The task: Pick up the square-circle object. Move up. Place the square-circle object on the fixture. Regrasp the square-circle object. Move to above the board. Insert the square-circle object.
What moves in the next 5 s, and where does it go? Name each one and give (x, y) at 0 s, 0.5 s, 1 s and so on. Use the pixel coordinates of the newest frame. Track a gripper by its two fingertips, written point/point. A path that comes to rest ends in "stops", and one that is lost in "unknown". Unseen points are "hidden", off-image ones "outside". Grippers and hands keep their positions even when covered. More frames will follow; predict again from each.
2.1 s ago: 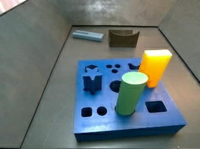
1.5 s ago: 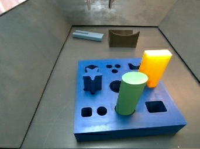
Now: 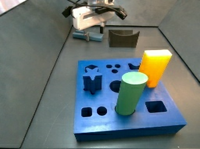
light blue square-circle peg: (88, 36) (90, 36) (91, 36) (91, 35) (92, 33) (92, 25) (92, 15) (93, 3) (100, 4) (107, 10) (119, 12)
gripper: (101, 35)/(89, 40) (100, 36)/(88, 42) (97, 37)/(92, 40) (97, 37)/(91, 40) (98, 34)/(92, 37) (98, 26)/(92, 29) (98, 17)/(92, 19) (98, 4)/(91, 6) (103, 6)/(95, 8) (114, 14)/(104, 15) (123, 17)/(114, 18)

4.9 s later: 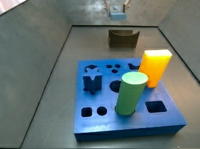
light blue square-circle peg: (117, 13) (127, 9) (127, 4) (126, 5) (126, 8) (126, 17) (125, 28) (124, 33) stops
gripper: (122, 17)/(112, 17) (132, 12)/(122, 12) (133, 7)/(123, 7) (134, 6)/(123, 6) (134, 6)/(123, 6) (131, 22)/(122, 22) (134, 33)/(117, 33) (139, 21)/(117, 21) (142, 5)/(118, 5) (128, 6)/(105, 5) (114, 7)/(90, 7)

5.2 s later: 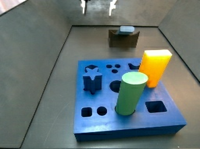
gripper: (110, 17)/(87, 16) (107, 34)/(89, 29) (106, 35)/(91, 27) (104, 36)/(94, 23) (102, 36)/(98, 19) (99, 36)/(100, 16) (97, 36)/(99, 16) (98, 36)/(99, 15) (106, 36)/(107, 15) (114, 36)/(115, 16) (120, 36)/(121, 16)

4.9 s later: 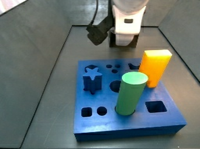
light blue square-circle peg: hidden hidden (131, 15) (127, 8) (120, 2) (104, 2) (88, 4) (84, 6) (89, 8) (89, 11) (88, 22)
gripper: (119, 36)/(120, 16) (125, 36)/(126, 16) (126, 23)/(126, 14) (128, 6)/outside outside outside outside outside outside outside outside

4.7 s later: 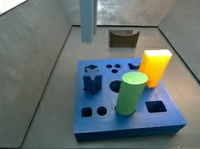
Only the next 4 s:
light blue square-circle peg: (88, 13) (88, 27) (87, 43) (89, 64) (98, 76) (101, 79) (96, 74) stops
gripper: outside outside (100, 27)/(81, 21) (96, 55)/(85, 45) (104, 66)/(97, 54) (105, 80)/(100, 64) (98, 76)/(95, 61) (98, 79)/(96, 64) (92, 81)/(92, 65)

